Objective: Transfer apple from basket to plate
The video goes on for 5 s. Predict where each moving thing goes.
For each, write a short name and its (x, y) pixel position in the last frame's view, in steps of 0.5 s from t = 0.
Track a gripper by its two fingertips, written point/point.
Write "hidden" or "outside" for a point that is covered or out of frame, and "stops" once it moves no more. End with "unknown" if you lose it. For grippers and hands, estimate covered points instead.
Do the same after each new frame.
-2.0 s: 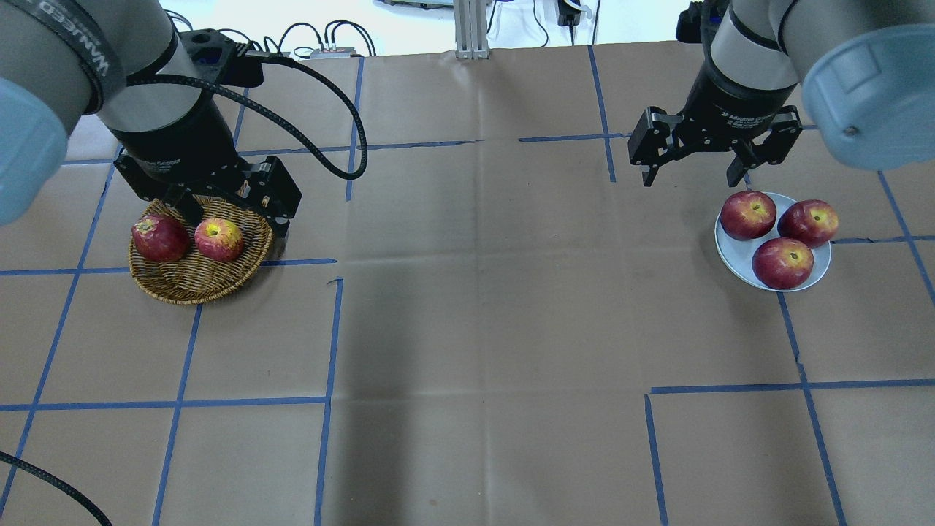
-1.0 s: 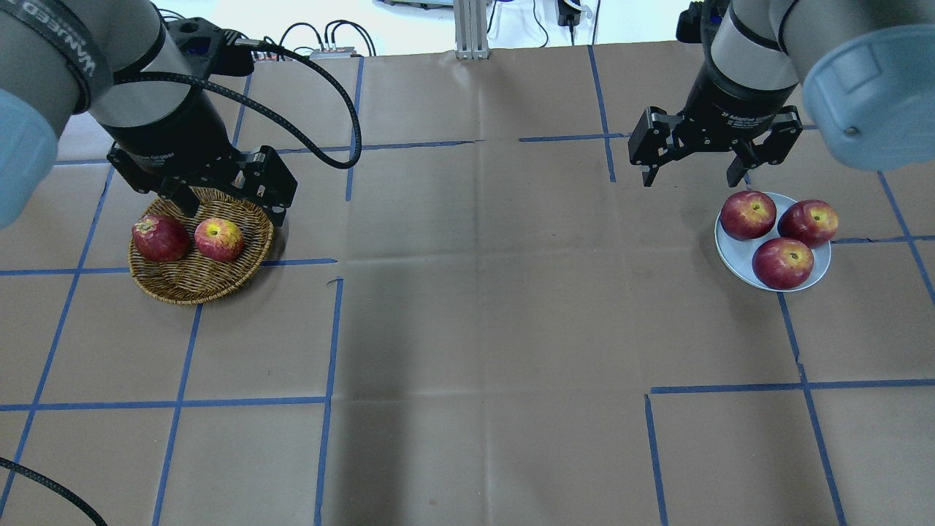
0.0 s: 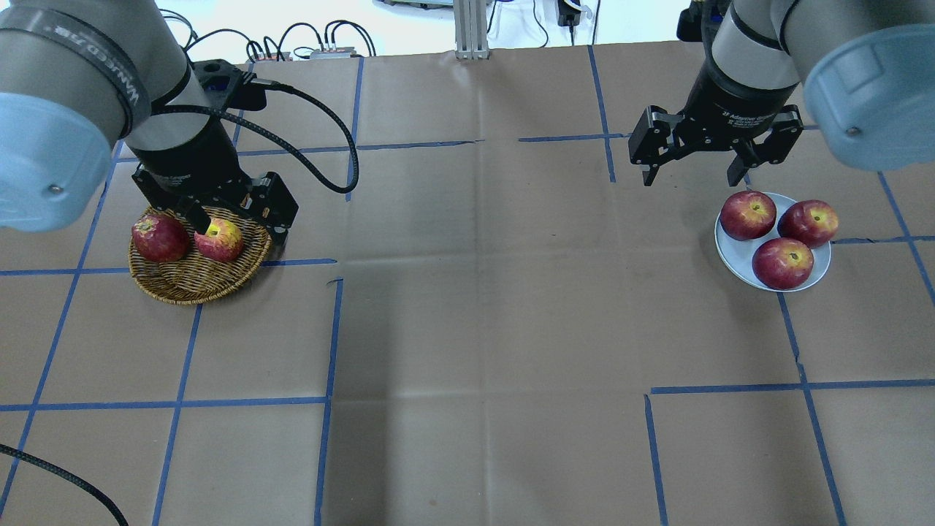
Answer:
red-yellow apple: (219, 240) (219, 240) (219, 240) (219, 240) (217, 240) (214, 239) (226, 228) (312, 206) (422, 209) (475, 227) (479, 234)
robot's left gripper: (209, 227)/(279, 238) (191, 226)/(245, 246) (185, 214)/(230, 238) (195, 213)/(235, 237) (204, 223)/(243, 247) (211, 231)/(244, 250) (217, 218)/(242, 231) (297, 197)/(327, 205) (416, 197)/(448, 200) (459, 225)/(489, 228) (461, 232)/(491, 234)

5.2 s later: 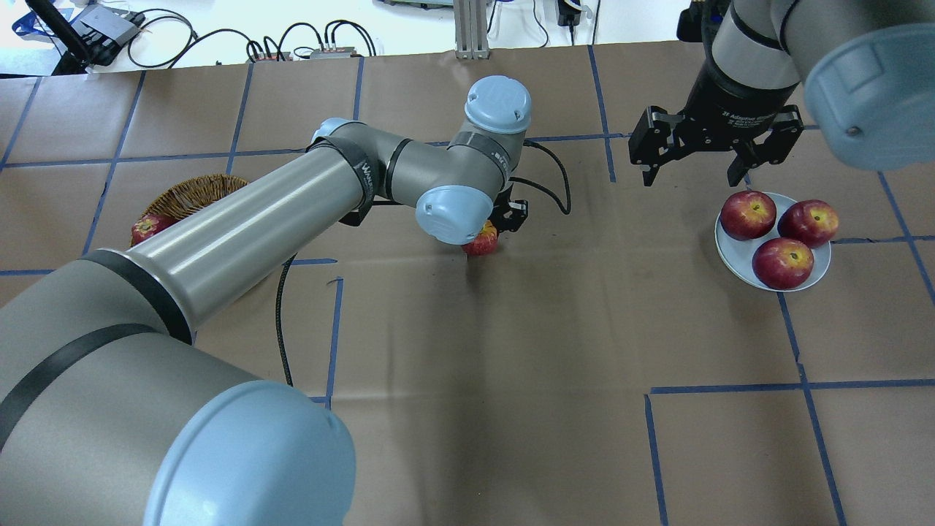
red-yellow apple: (479, 235) (479, 235) (479, 235) (479, 235) (479, 235) (479, 235) (479, 235) (479, 235) (479, 235) (482, 229) (511, 204)
robot's left gripper: (461, 232)/(491, 235) (456, 230)/(497, 234) (448, 207)/(500, 211) (368, 163)/(437, 168) (300, 172)/(379, 181) (240, 193)/(317, 203) (229, 216)/(306, 226) (225, 200)/(302, 209) (211, 202)/(287, 209) stops
robot's right gripper: (650, 179)/(727, 179) (650, 179)/(727, 179) (650, 179)/(727, 179) (650, 178)/(727, 179) (638, 176)/(715, 178) (547, 174)/(617, 178) (464, 183)/(524, 188) (452, 207)/(505, 211) (455, 225)/(505, 229) (465, 236)/(505, 239) (487, 201)/(519, 204)

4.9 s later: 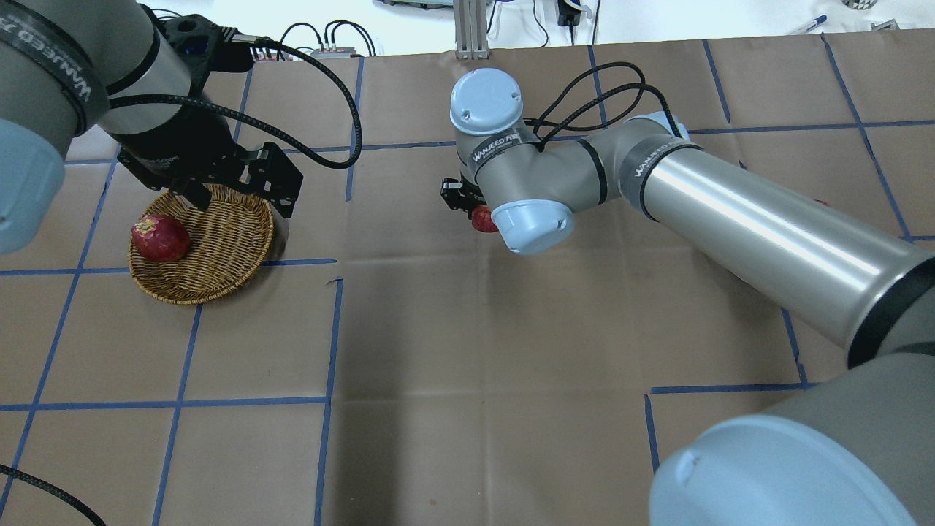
red-yellow apple: (489, 213) (592, 184) (754, 198) (781, 204) (804, 211) (799, 212) stops
robot's right gripper: (477, 213)/(508, 216) (570, 182)/(607, 181) (731, 200)/(770, 195) (786, 212)/(822, 205) (781, 214)/(815, 207) (778, 215)/(813, 208) (777, 210)/(832, 199) (781, 171)/(842, 159) (722, 171)/(794, 163) (665, 188)/(742, 183) (660, 186)/(738, 182)

